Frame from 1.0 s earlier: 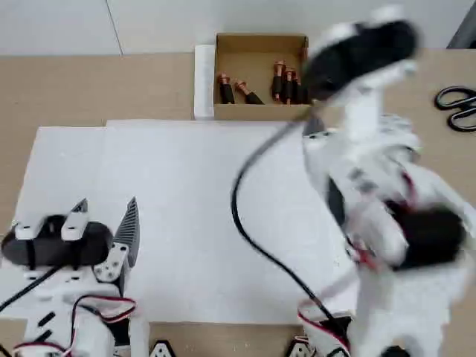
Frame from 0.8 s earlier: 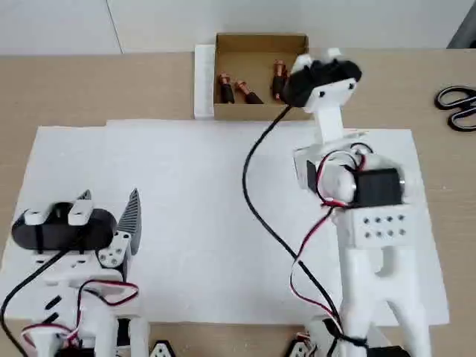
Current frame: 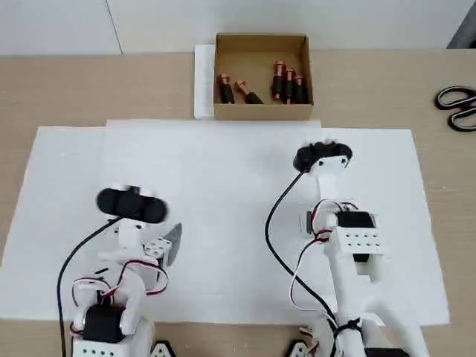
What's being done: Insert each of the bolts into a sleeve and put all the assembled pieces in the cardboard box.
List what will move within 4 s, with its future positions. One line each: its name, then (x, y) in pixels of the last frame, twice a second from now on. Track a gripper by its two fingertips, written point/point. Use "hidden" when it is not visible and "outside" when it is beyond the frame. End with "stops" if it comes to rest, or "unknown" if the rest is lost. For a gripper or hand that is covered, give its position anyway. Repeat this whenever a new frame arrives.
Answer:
right gripper: (312, 210)/(343, 215) (315, 215)/(347, 220) (329, 208)/(364, 217) (335, 205)/(373, 217) (329, 213)/(365, 222) stops

